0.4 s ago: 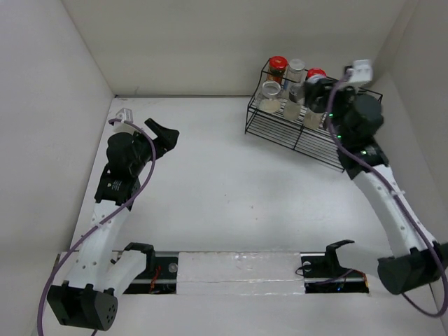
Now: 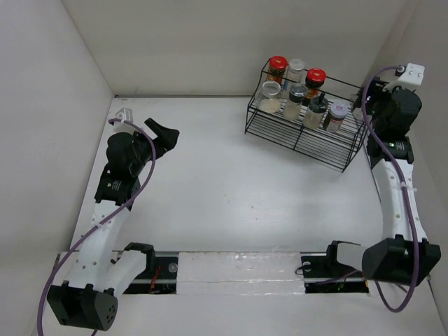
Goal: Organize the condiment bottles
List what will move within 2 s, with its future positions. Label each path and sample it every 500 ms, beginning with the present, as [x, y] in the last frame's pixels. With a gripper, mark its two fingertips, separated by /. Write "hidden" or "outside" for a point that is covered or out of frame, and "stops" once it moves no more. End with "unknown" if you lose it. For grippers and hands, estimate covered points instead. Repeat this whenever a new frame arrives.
white-lidded spice jar with orange label: [361, 109] [356, 120] stops
robot's right gripper: [363, 87]/[383, 92] [354, 104]/[372, 110] [350, 108]/[368, 114] [354, 89]/[381, 96] [267, 111]/[287, 92]

